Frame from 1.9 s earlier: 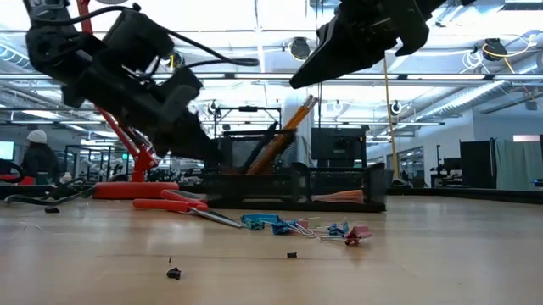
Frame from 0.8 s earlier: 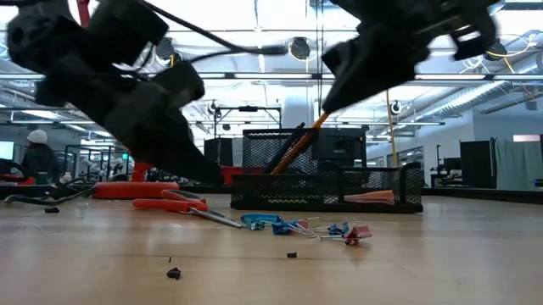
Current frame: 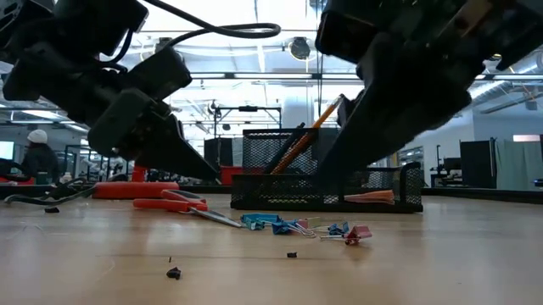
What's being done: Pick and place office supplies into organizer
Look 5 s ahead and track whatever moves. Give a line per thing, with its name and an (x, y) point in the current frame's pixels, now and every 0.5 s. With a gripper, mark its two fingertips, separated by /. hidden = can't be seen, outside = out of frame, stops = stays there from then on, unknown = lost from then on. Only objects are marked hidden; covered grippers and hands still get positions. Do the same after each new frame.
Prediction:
pink binder clip: (355, 236) (355, 236) (355, 236) (355, 235) (354, 235) (353, 235) (362, 233) (376, 230) (382, 228) (375, 227) (374, 227)
pink binder clip: (301, 225) (301, 225) (301, 225) (301, 224) (300, 224) (300, 224) (293, 223) (283, 222) (277, 222) stops
blue binder clip: (337, 230) (337, 230) (337, 230) (336, 230) (333, 229) (330, 229) (319, 228) (301, 226) (290, 225) stops
blue binder clip: (286, 228) (286, 228) (286, 228) (286, 228) (286, 228) (286, 228) (281, 228) (274, 229) (269, 229) stops
robot's left gripper: (218, 172)/(218, 172) (203, 187)/(203, 188) (207, 182)/(207, 183) (206, 183)/(206, 184) (207, 183)/(207, 183) (210, 183)/(210, 184) (209, 185)/(208, 186) (207, 187)/(206, 188) (203, 191)/(203, 192) stops
robot's right gripper: (321, 170)/(315, 180) (399, 180)/(385, 197) (372, 194)/(371, 212) (354, 219)/(357, 235) (364, 244)/(361, 249) (347, 233)/(350, 234) (327, 276)/(334, 267) (333, 180)/(335, 176) (364, 187)/(363, 192) (385, 235)/(386, 233) (371, 237)/(376, 236)

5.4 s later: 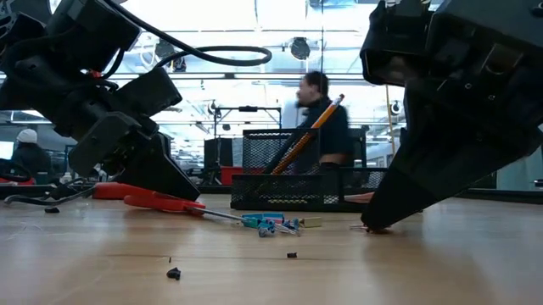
pink binder clip: (374, 227) (372, 226) (353, 182) (318, 134) hidden hidden hidden hidden hidden hidden hidden
robot's right gripper: (378, 245)/(381, 241) (383, 246)/(383, 244) (358, 186)/(358, 186) (312, 111)/(313, 113) (293, 148)/(295, 148) (289, 154)/(292, 153) (287, 169)/(293, 168) (268, 143)/(276, 144) (298, 112)/(300, 117) (313, 199)/(309, 193) (315, 223)/(304, 208)

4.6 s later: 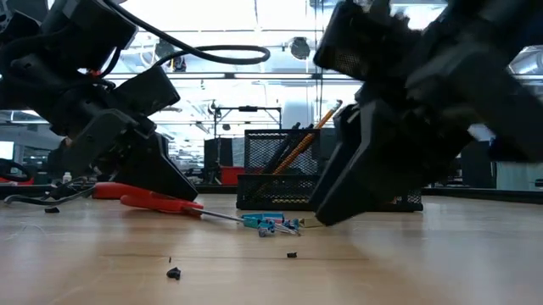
pink binder clip: (277, 222) (277, 222) (277, 222) (274, 222) (266, 222) stops
blue binder clip: (290, 225) (290, 225) (290, 225) (289, 225) (287, 225) (287, 225) (287, 225) (287, 225) (286, 225) (279, 225) (273, 225)
teal binder clip: (251, 221) (251, 221) (251, 221) (249, 221) (243, 222) stops
robot's right gripper: (318, 214)/(311, 204) (313, 225)/(302, 213) (311, 227)/(298, 222) (305, 226)/(296, 222) (293, 218)/(290, 217) (287, 163)/(286, 163) (313, 176)/(308, 178) (304, 163)/(308, 173) (310, 209)/(319, 212) (314, 234)/(322, 233) (344, 296)/(344, 282)

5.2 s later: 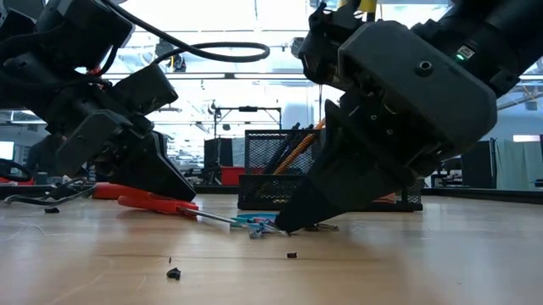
yellow binder clip: (316, 225) (307, 220) (298, 218) (293, 224) (291, 224) (294, 224) (294, 224) hidden hidden hidden hidden
blue binder clip: (271, 225) (271, 225) (271, 225) (271, 225) (268, 225) (253, 225) (238, 225) stops
robot's right gripper: (335, 280)/(337, 268) (314, 195)/(316, 193) (328, 247)/(324, 235) (312, 236)/(313, 227) (303, 229)/(309, 224) (292, 255)/(300, 249) (303, 266)/(306, 261) (294, 192)/(295, 192) (268, 154)/(271, 154) (271, 168)/(275, 167) (266, 167)/(275, 166)

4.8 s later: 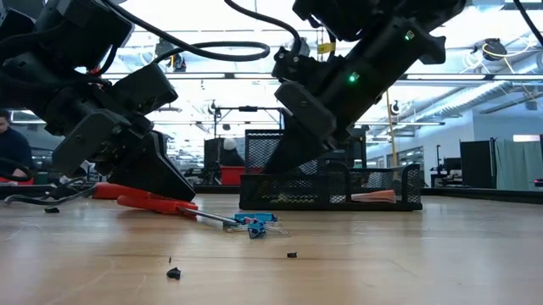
blue binder clip: (259, 230) (259, 230) (259, 230) (259, 230) (259, 230) (259, 230) (242, 230) (225, 231) (210, 233) stops
robot's right gripper: (270, 170)/(277, 169) (258, 136)/(264, 136) (282, 115)/(281, 117) (267, 198)/(269, 199) (276, 258)/(281, 250) (307, 287)/(307, 270) (315, 294)/(310, 274) (308, 284)/(306, 278) (295, 229)/(295, 229) (278, 190)/(277, 185) (273, 211)/(268, 203)

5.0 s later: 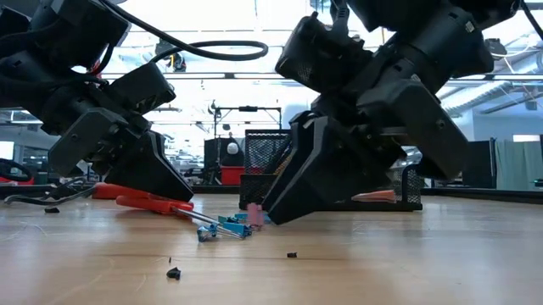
pink binder clip: (255, 215) (268, 215) (268, 215) (268, 215) (268, 215) (268, 215) (268, 215) (268, 215) hidden hidden (259, 142)
robot's right gripper: (273, 211)/(268, 203) (272, 215)/(264, 207) (265, 144)/(259, 143) (267, 122)/(274, 131) (283, 168)/(291, 174) (285, 173)/(294, 180) (264, 215)/(277, 219) (264, 218)/(277, 220) (265, 233)/(271, 233) (267, 209)/(269, 210) (267, 137)/(268, 137)

